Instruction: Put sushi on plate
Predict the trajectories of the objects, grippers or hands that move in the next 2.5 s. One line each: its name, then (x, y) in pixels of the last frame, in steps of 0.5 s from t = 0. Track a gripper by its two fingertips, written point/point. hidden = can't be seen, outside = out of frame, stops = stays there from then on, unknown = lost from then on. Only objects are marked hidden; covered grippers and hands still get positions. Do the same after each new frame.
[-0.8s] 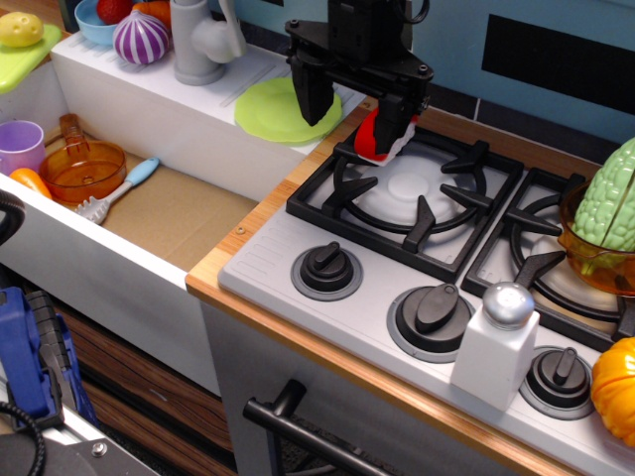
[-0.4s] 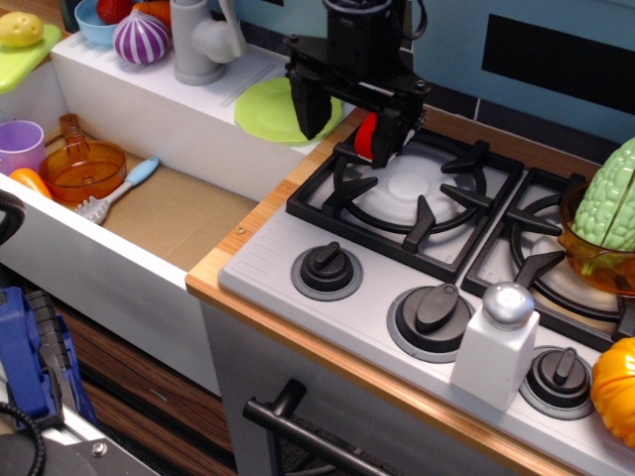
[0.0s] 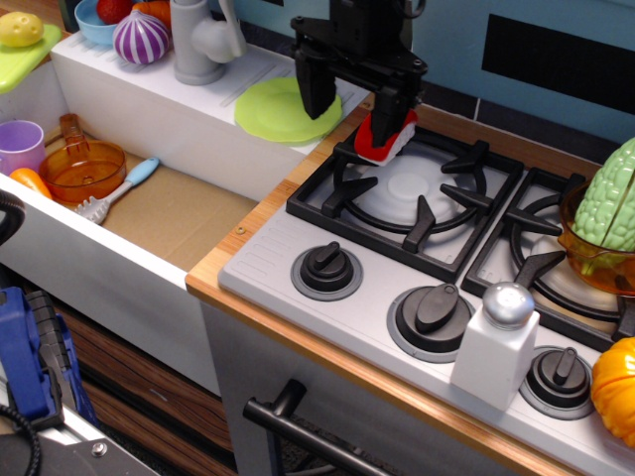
red and white toy sushi: (385, 135) (378, 133) (372, 131) (365, 128) (332, 103) (301, 80)
black robot gripper: (315, 118)/(380, 146) (323, 124)/(382, 149) (332, 129)/(384, 152) (341, 135)/(387, 155) (313, 108)/(353, 129) (285, 84)/(322, 104)

